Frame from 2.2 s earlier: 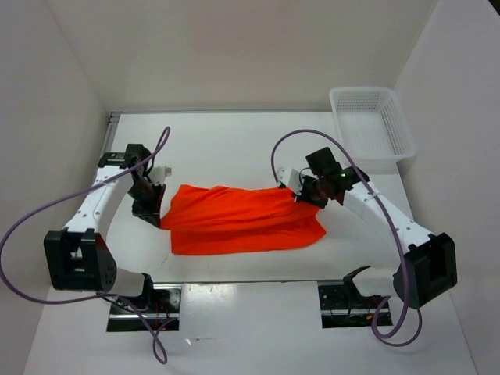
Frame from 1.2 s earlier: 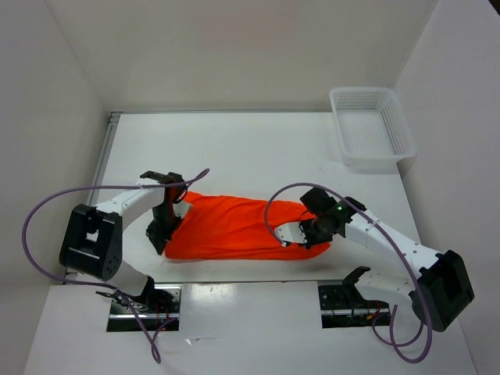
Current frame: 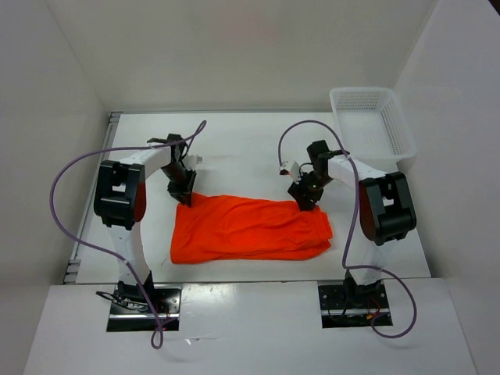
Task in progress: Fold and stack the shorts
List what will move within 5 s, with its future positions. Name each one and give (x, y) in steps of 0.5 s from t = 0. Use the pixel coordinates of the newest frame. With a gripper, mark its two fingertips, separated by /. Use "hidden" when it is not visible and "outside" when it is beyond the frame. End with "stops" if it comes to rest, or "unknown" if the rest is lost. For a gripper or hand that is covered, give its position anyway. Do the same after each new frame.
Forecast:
orange shorts: (247, 229) (240, 203) (234, 180) (234, 180) (234, 180) (238, 183) (238, 186) (235, 189) (232, 190) (234, 188) (246, 180)
robot's left gripper: (189, 206)/(191, 206) (186, 184)/(186, 184) (169, 158)/(185, 159) (165, 201)/(181, 202) (167, 206)/(182, 206) (174, 206)/(174, 206) (173, 207)/(173, 207) (169, 209)/(173, 209) (158, 203)/(172, 205) (203, 167)/(217, 172) (234, 175)/(246, 181)
robot's right gripper: (301, 211)/(306, 201) (296, 189)/(296, 189) (283, 148)/(299, 138) (289, 162)/(306, 159) (295, 180)/(307, 183) (303, 181)/(303, 181) (304, 204)/(304, 204) (302, 209)/(314, 206) (294, 215)/(297, 215) (296, 210)/(297, 209) (309, 177)/(311, 177)

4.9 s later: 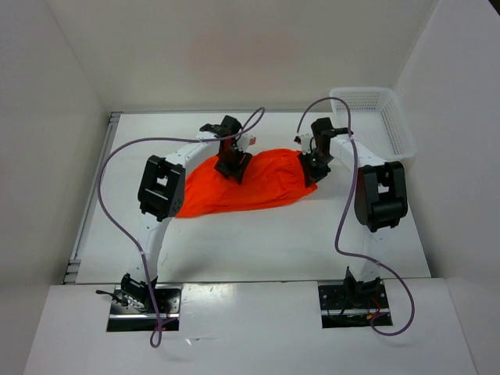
orange shorts: (244, 183) (254, 171) (273, 155) (274, 154) (260, 165) (254, 166) (252, 164) (252, 162) (254, 162) (250, 160) (241, 161)
robot's left gripper: (229, 178)/(241, 183) (244, 158)/(258, 165) (212, 167)/(227, 172) (226, 162)/(240, 166) (234, 164)/(237, 165) (230, 162)/(236, 164) (188, 153)/(205, 155) (252, 131)/(270, 142) (251, 149)/(259, 154) (234, 158)/(234, 158) (190, 160)/(202, 163)
robot's right gripper: (307, 186)/(309, 185) (316, 164)/(317, 163) (329, 142)/(331, 141) (301, 141)/(303, 139) (261, 156)/(262, 155) (242, 166)/(249, 158) (223, 161)/(230, 151) (287, 161)/(294, 156) (283, 173)/(283, 173) (280, 173)/(280, 173) (272, 175)/(272, 175)

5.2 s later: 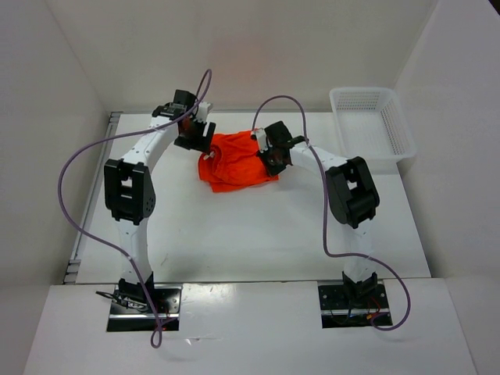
orange shorts: (237, 161) (236, 161) (231, 161) (227, 161) stops
robot's left gripper: (192, 149)/(210, 154) (215, 160)/(220, 162) (206, 163)/(209, 164) (202, 164)/(203, 164) (189, 159)/(204, 160) (190, 150)/(204, 151) (197, 147)/(200, 148) (192, 143)/(211, 146) (112, 131)/(138, 129) (117, 177)/(141, 172) (112, 173)/(137, 169)
robot's right gripper: (268, 175)/(269, 174) (268, 174)/(271, 171) (266, 176)/(271, 172) (263, 178)/(270, 172) (256, 172)/(264, 165) (256, 180)/(264, 177) (261, 182)/(261, 182) (266, 175)/(282, 167) (327, 141)/(353, 136) (346, 164)/(375, 162) (346, 171)/(375, 169)

